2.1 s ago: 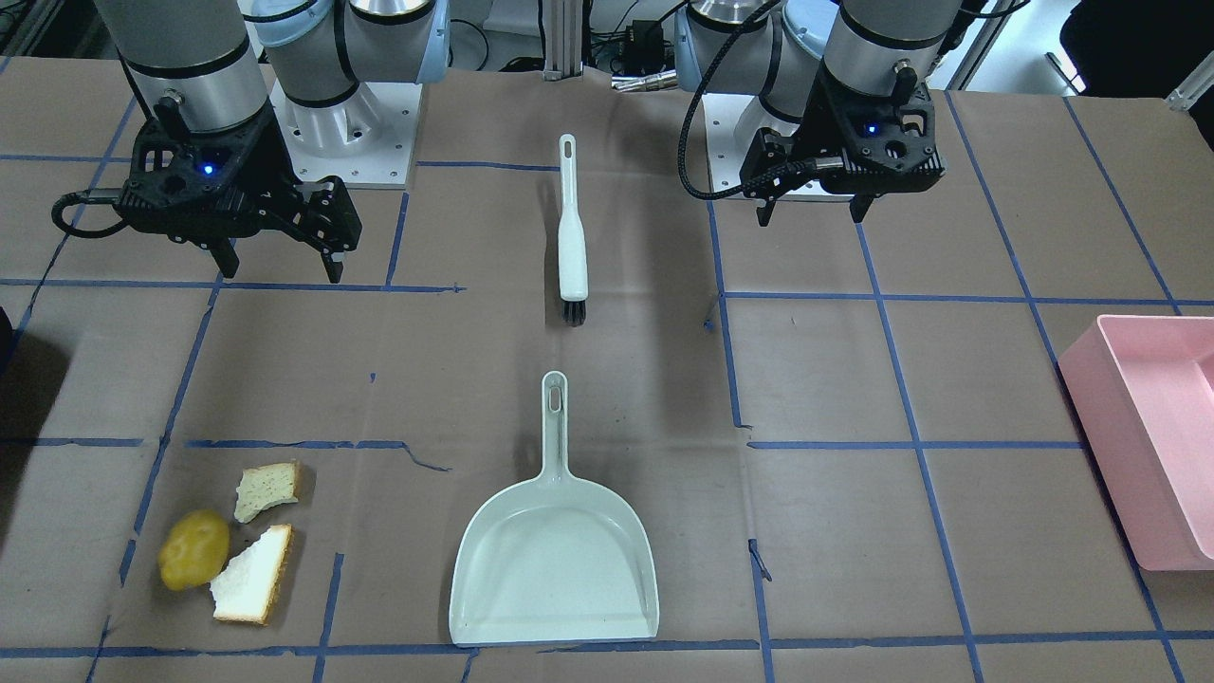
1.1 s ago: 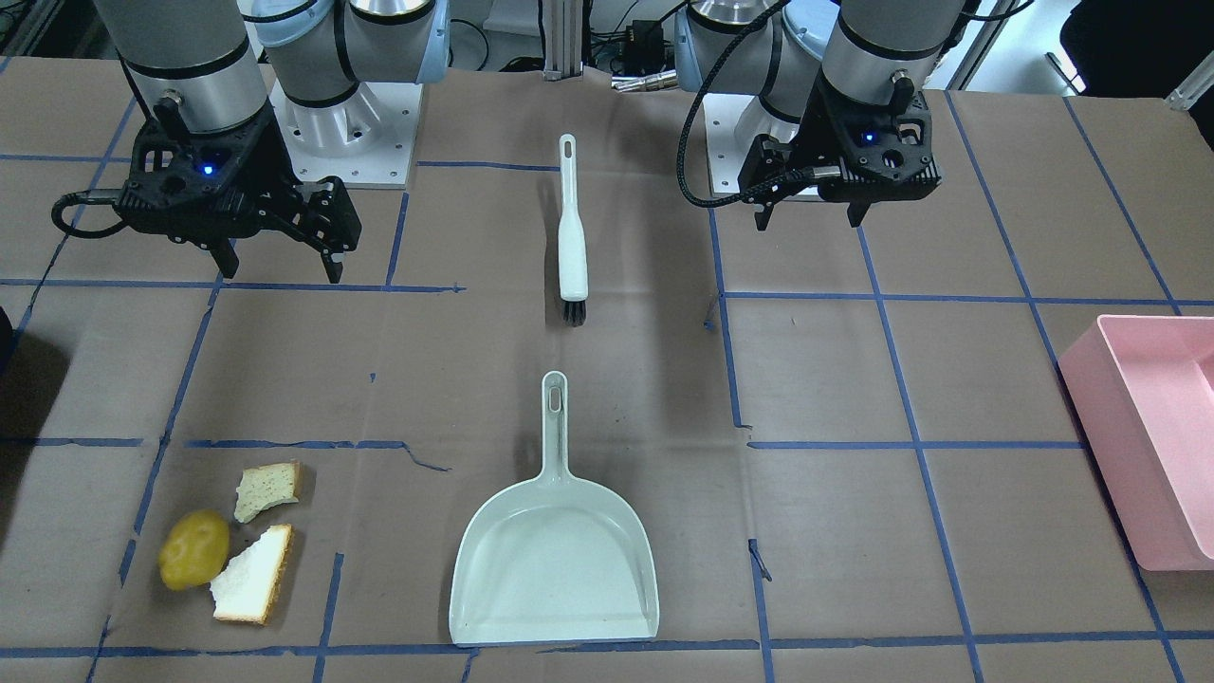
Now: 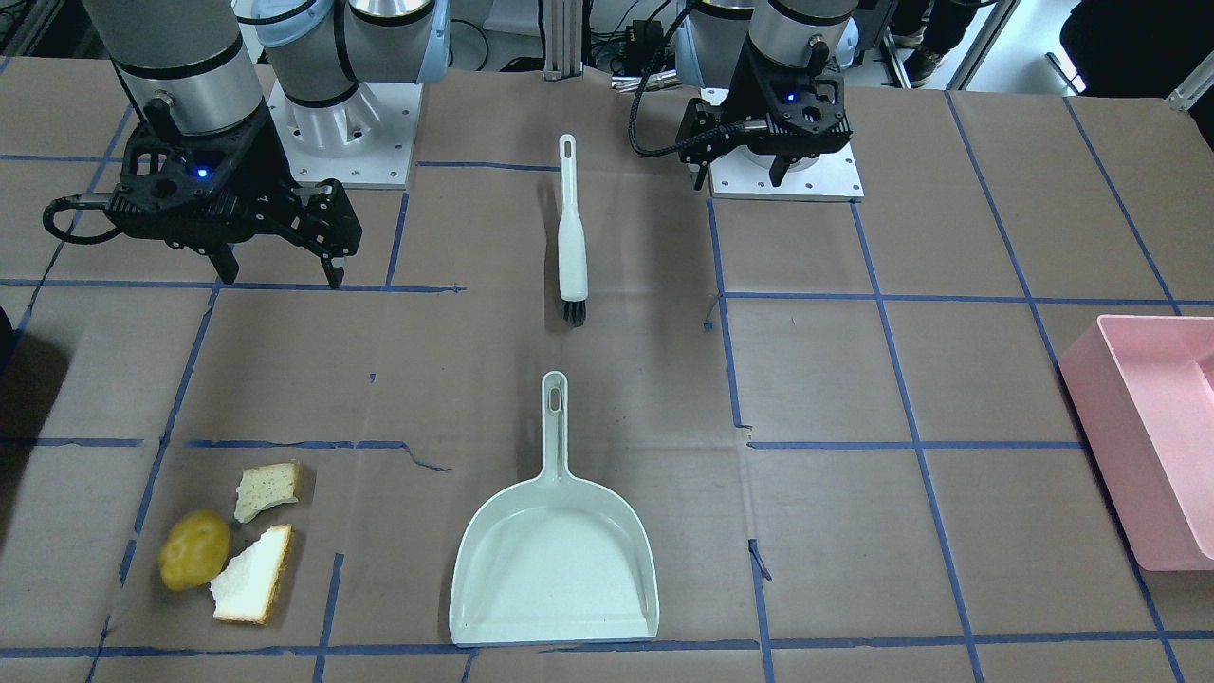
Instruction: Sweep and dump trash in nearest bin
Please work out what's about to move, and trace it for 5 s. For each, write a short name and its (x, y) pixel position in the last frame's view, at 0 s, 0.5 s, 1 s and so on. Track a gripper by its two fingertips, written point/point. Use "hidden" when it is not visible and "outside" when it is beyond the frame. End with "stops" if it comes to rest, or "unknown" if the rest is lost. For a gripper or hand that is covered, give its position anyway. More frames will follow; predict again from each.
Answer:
robot's left gripper: (772, 183)/(700, 187) (728, 181)/(663, 179) (655, 192)/(594, 186) (646, 197)/(587, 191) (625, 211)/(568, 201) (623, 214)/(564, 212) (605, 200)/(548, 203) (598, 192)/(542, 194) (599, 187)/(545, 189) (595, 186)/(548, 187) (583, 185)/(550, 185)

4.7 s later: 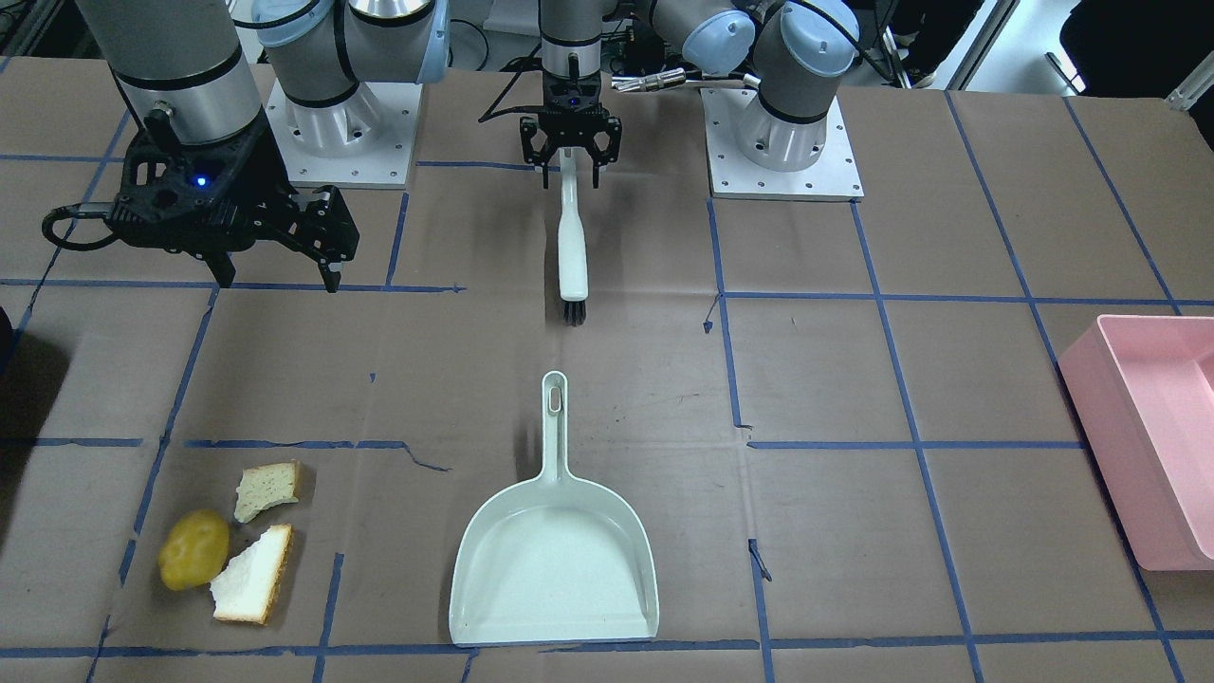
white hand brush: (571, 235) (569, 235) (567, 235) (564, 236) (555, 239) (560, 246) (618, 274) (684, 314) (751, 353) (782, 371) (782, 371)
robot's left gripper: (594, 186)/(548, 187) (579, 183)/(549, 183) (576, 182)/(550, 182) (569, 182)/(552, 182) (561, 182)/(544, 181) (580, 193)/(562, 191) (621, 207)/(602, 207) (684, 240)/(663, 240) (760, 269)/(738, 268) (796, 276)/(774, 274) (795, 279)/(773, 278)
robot's right gripper: (332, 286)/(236, 282) (332, 286)/(236, 282) (332, 286)/(236, 282) (332, 287)/(236, 282) (332, 287)/(236, 282) (332, 287)/(236, 282) (332, 287)/(236, 282) (337, 285)/(241, 281) (346, 293)/(251, 289) (403, 322)/(307, 325) (471, 342)/(380, 349)

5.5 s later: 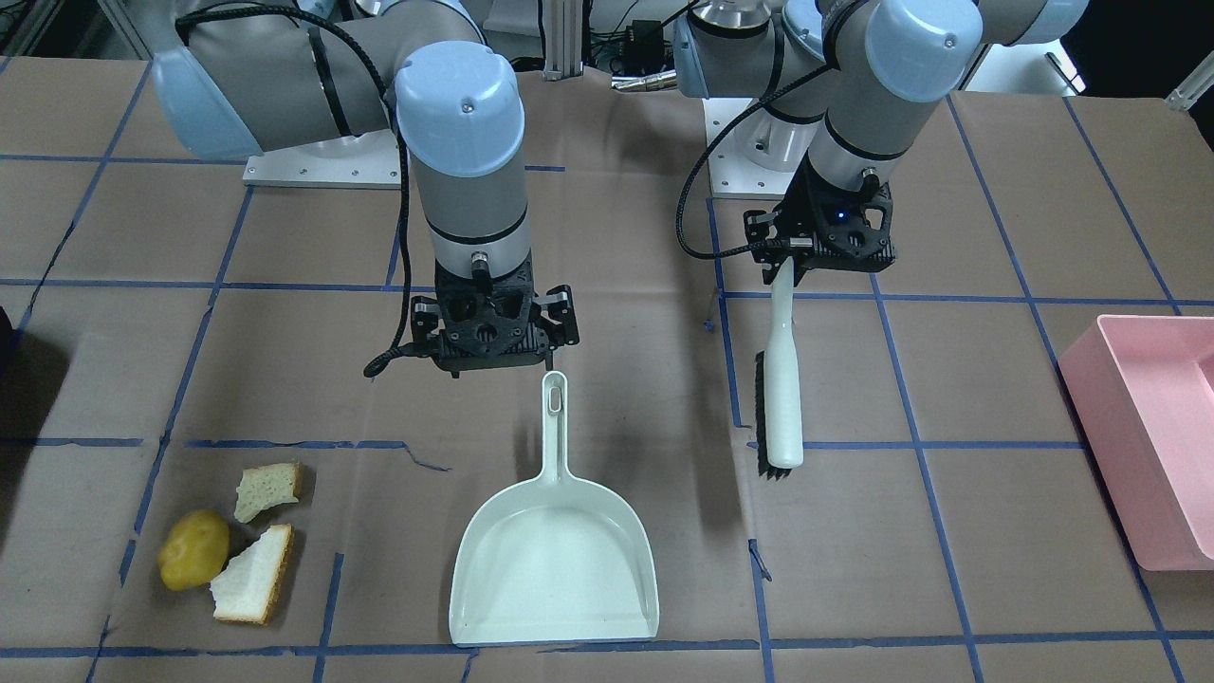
pale green dustpan: (554, 539) (554, 539) (554, 539) (554, 539) (554, 539) (554, 539) (553, 541) (552, 542) (527, 536) (462, 518) (397, 501)
robot's right gripper: (546, 363)/(462, 370) (591, 382)/(511, 390) (599, 392)/(524, 399) (598, 415)/(526, 417) (596, 428)/(526, 430) (593, 432)/(523, 431) (580, 436)/(535, 436) (569, 438)/(544, 438) (561, 420)/(535, 420) (524, 399)/(497, 399) (429, 371)/(400, 374)

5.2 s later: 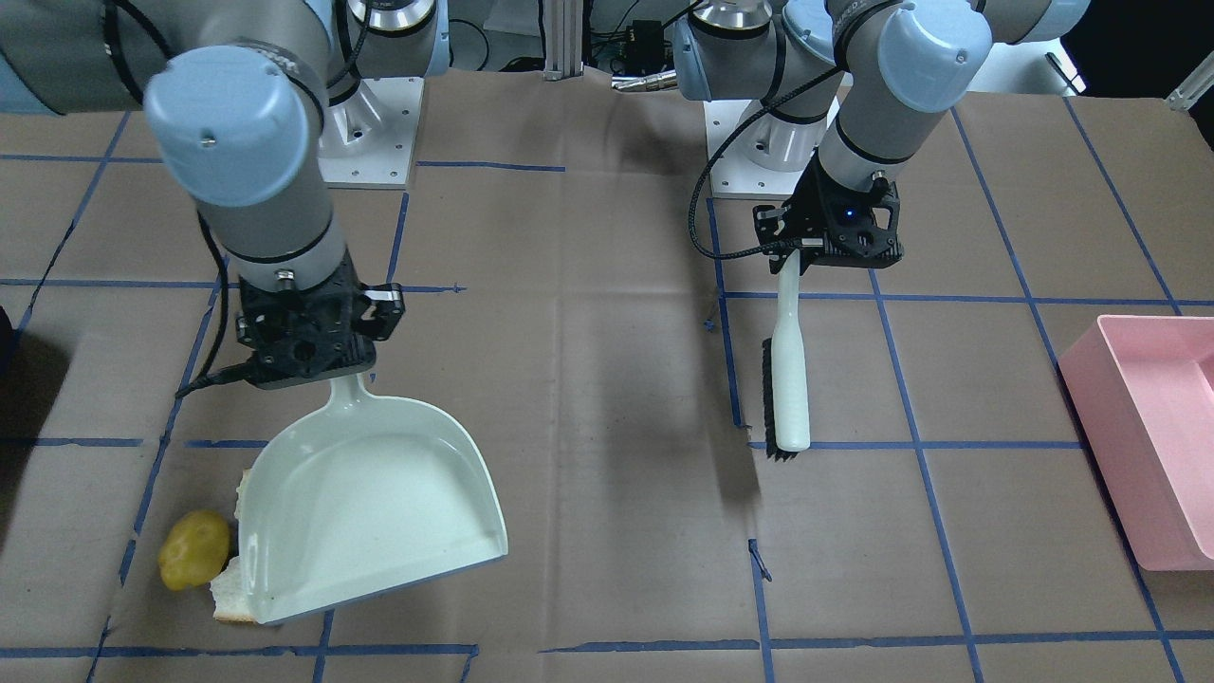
white hand brush: (787, 357) (744, 362) (701, 367) (597, 404) (475, 451) (411, 475) (351, 497) (334, 491) (324, 480) (288, 473) (230, 470)
pale green dustpan: (368, 493) (244, 463) (119, 433) (62, 443) (31, 469) (36, 507) (43, 543) (62, 545) (79, 540) (90, 537) (94, 538)
yellow potato: (194, 550) (194, 550) (194, 550) (194, 550) (194, 550) (194, 550) (194, 550) (194, 550) (194, 550) (172, 555) (133, 564)
small bread piece: (267, 490) (267, 490) (267, 490) (267, 490) (267, 490) (267, 490) (267, 490) (267, 490) (267, 490) (240, 491) (187, 494)
large triangular bread slice: (254, 577) (254, 577) (254, 577) (254, 577) (254, 577) (254, 577) (254, 577) (254, 577) (254, 577) (238, 580) (208, 585)
robot's left gripper: (795, 269)/(775, 268) (790, 270)/(769, 269) (745, 277)/(724, 275) (628, 306)/(607, 302) (516, 356)/(494, 352) (428, 391)/(405, 388) (380, 405)/(358, 404) (354, 403)/(333, 403) (339, 389)/(318, 390) (304, 384)/(282, 386) (251, 390)/(228, 391)
robot's right gripper: (362, 354)/(331, 361) (201, 323)/(167, 336) (16, 307)/outside outside outside outside outside outside outside outside outside

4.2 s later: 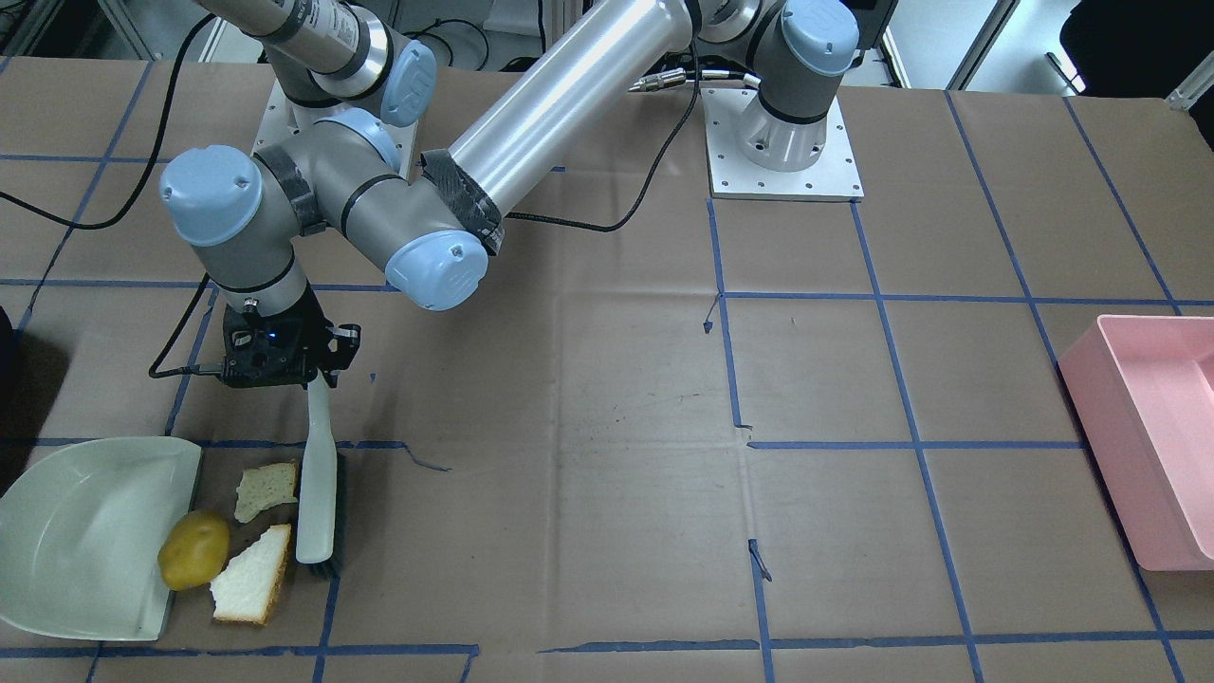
white hand brush: (319, 474) (261, 471) (204, 468) (151, 455) (106, 431) (130, 435) (177, 449) (218, 466) (243, 498) (233, 505) (194, 492)
yellow potato: (194, 550) (154, 559) (114, 568) (92, 568) (90, 557) (91, 555) (94, 555) (97, 556) (98, 556) (89, 550) (72, 539)
small bread piece: (267, 490) (215, 492) (163, 495) (125, 495) (105, 489) (114, 486) (131, 485) stops
large triangular bread slice: (254, 577) (224, 582) (194, 587) (177, 586) (173, 577) (173, 576) (173, 577) (173, 578) (174, 576) (158, 571) (128, 565)
robot's left gripper: (330, 384)/(309, 386) (275, 388)/(252, 390) (232, 387)/(209, 387) (183, 359)/(159, 357) (143, 324)/(118, 319) (160, 318)/(135, 314) (215, 318)/(190, 316) (255, 364)/(231, 363) (277, 409)/(254, 409) (281, 414)/(258, 414) (242, 396)/(219, 395)

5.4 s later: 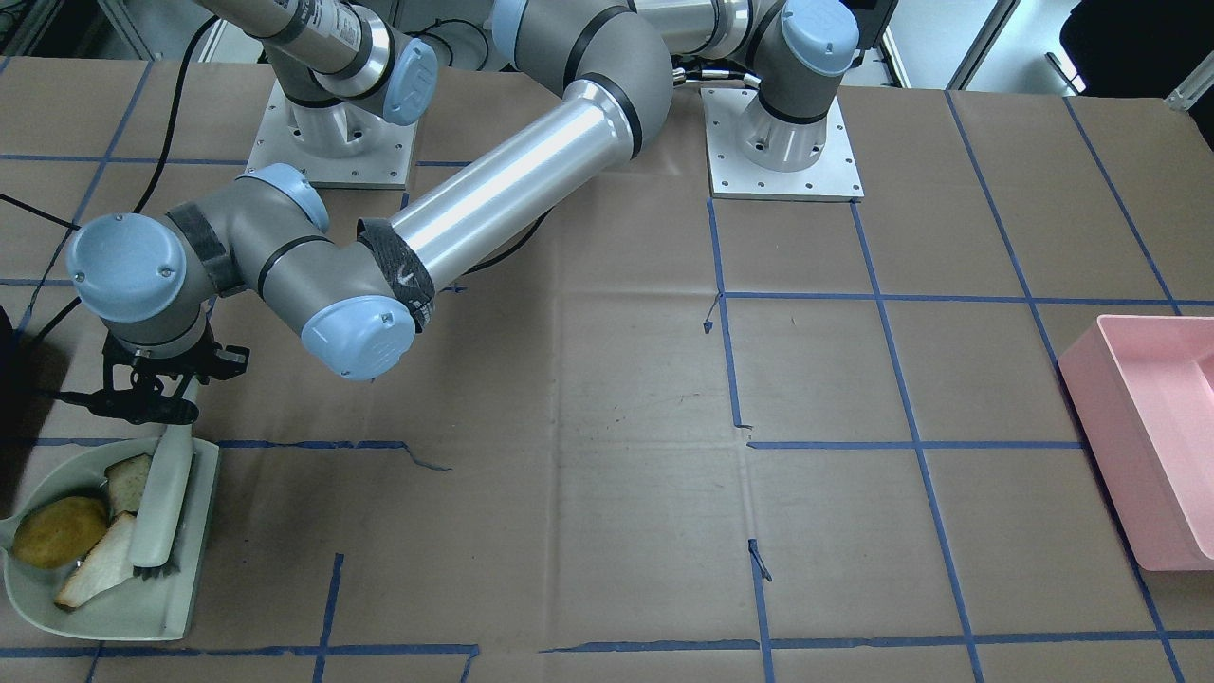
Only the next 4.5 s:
white hand brush: (165, 482) (163, 480) (204, 454) (285, 412) (379, 366) (461, 325) (496, 300) (532, 276) (555, 260) (570, 249)
pale green dustpan: (104, 539) (106, 539) (106, 539) (112, 540) (121, 541) (123, 535) (101, 495) (79, 455) (48, 404) (12, 347)
yellow potato: (59, 531) (62, 538) (74, 546) (83, 549) (89, 550) (89, 542) (59, 501) (29, 460) hidden hidden
small bread piece: (135, 484) (136, 484) (145, 485) (154, 486) (162, 487) (164, 479) (137, 439) (111, 399) (69, 350) (19, 298)
large triangular bread slice: (106, 560) (108, 560) (130, 563) (142, 564) (150, 565) (150, 558) (121, 520) (93, 481) (53, 427) (7, 364)
robot's left gripper: (203, 380)/(179, 377) (201, 377)/(177, 374) (246, 357)/(222, 354) (293, 328)/(269, 326) (399, 278)/(377, 277) (484, 225)/(463, 225) (543, 216)/(523, 215) (556, 203)/(537, 203) (572, 180)/(554, 179) (582, 178)/(565, 177)
robot's right gripper: outside outside outside outside (3, 524)/outside outside outside outside outside outside

